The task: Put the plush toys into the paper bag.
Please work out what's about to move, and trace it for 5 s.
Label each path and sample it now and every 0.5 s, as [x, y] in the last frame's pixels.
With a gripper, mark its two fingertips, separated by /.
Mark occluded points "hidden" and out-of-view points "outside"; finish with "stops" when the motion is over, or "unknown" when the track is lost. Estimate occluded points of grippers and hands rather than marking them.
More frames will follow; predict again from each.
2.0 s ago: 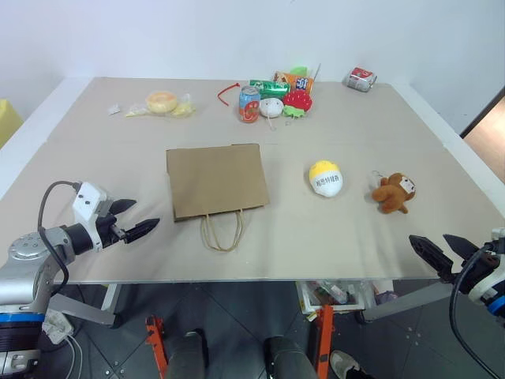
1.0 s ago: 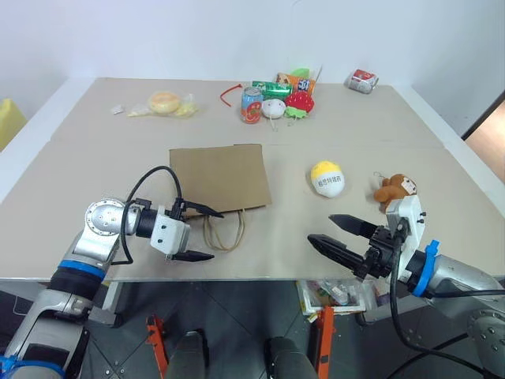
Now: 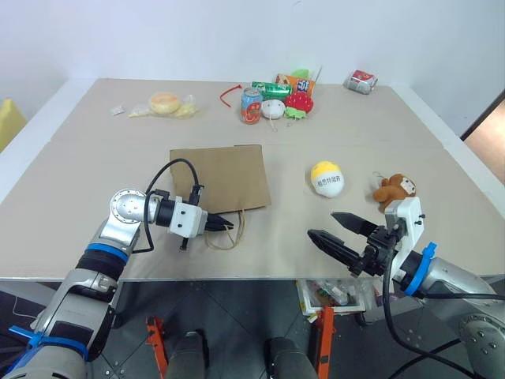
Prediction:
brown paper bag: [219, 181] [224, 181] [229, 181] [231, 182] [233, 178] [236, 172] [237, 171] [233, 175] [231, 179] stops
left gripper: [234, 224]/[233, 227] [246, 206]/[245, 210] [254, 186]/[253, 191] [262, 167]/[260, 172] [267, 137]/[266, 142] [275, 101]/[276, 105] [278, 103]/[279, 108] [264, 129]/[266, 134] [253, 139]/[254, 143] [239, 128]/[241, 132] [241, 133]/[243, 137]
right gripper: [307, 231]/[331, 213] [289, 221]/[306, 208] [266, 209]/[274, 203] [249, 201]/[252, 198] [247, 204]/[251, 200] [247, 204]/[252, 200] [259, 198]/[264, 195] [290, 184]/[293, 182] [347, 174]/[354, 172] [389, 186]/[407, 183] [394, 194]/[406, 189]

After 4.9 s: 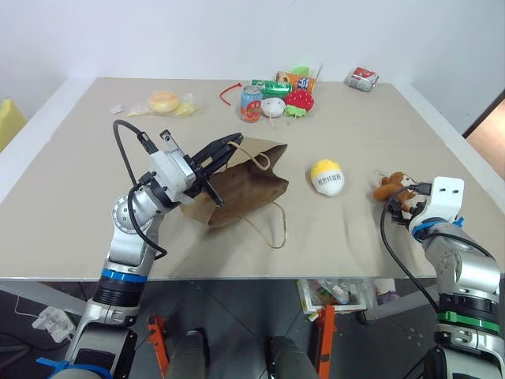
brown paper bag: [234, 181] [232, 180] [231, 179] [232, 180] [228, 181] [225, 184] stops
brown monkey plush: [395, 192] [405, 165] [342, 181] [245, 210] [247, 181] [233, 197] [229, 203] [230, 201] stops
yellow and white egg-shaped plush: [327, 178] [327, 178] [327, 178] [327, 178] [327, 178] [327, 178] [324, 177] [321, 173] [318, 168] [306, 166] [283, 172]
right gripper: [392, 197]/[406, 193] [401, 180]/[409, 176] [352, 201]/[355, 196] [264, 223]/[267, 216] [261, 194]/[263, 189] [240, 190]/[255, 183] [299, 169]/[316, 163] [319, 164]/[336, 160] [317, 163]/[330, 159] [308, 163]/[319, 159] [284, 166]/[300, 160]

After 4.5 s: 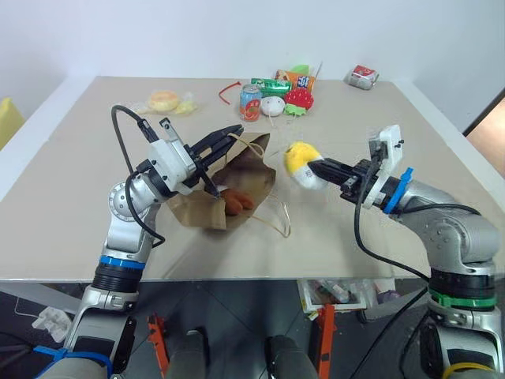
brown paper bag: [224, 184] [225, 184] [225, 184] [226, 184] [225, 184] [225, 185] [236, 181] [260, 182] [267, 183] stops
brown monkey plush: [232, 200] [233, 201] [233, 202] [233, 203] [232, 203] [232, 202] [243, 195] [262, 184] [268, 185] stops
yellow and white egg-shaped plush: [306, 166] [283, 172] [259, 179] [245, 182] [244, 182] [243, 182] [255, 175] [278, 170] [284, 171] stops
left gripper: [241, 125]/[243, 129] [242, 124]/[243, 129] [242, 124]/[244, 129] [242, 124]/[244, 128] [241, 123]/[243, 127] [240, 123]/[242, 127] [234, 120]/[238, 125] [236, 132]/[243, 136] [231, 137]/[244, 147] [215, 156]/[230, 177] [206, 191]/[218, 225]
right gripper: [308, 163]/[319, 159] [284, 166]/[300, 160] [261, 170]/[281, 161] [259, 177]/[278, 167] [265, 192]/[278, 185] [271, 206]/[277, 203] [284, 187]/[288, 184] [299, 150]/[303, 147] [324, 119]/[330, 117] [378, 84]/[383, 81] [340, 190]/[344, 185]

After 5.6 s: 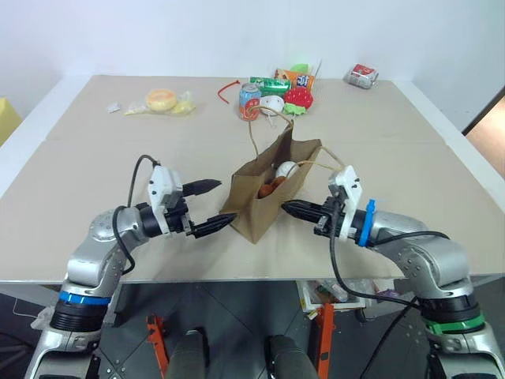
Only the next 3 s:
brown paper bag: [269, 185] [267, 184] [264, 180] [261, 193] [256, 210] [256, 208] [258, 206]
left gripper: [222, 182]/[238, 215] [238, 183]/[257, 218] [236, 181]/[255, 201] [228, 194]/[237, 204] [215, 208]/[219, 213] [215, 198]/[219, 206] [216, 171]/[222, 206]
right gripper: [281, 206]/[285, 203] [258, 193]/[262, 190] [259, 193]/[263, 190] [296, 194]/[299, 190] [342, 193]/[344, 188] [339, 204]/[341, 199] [338, 204]/[340, 200]

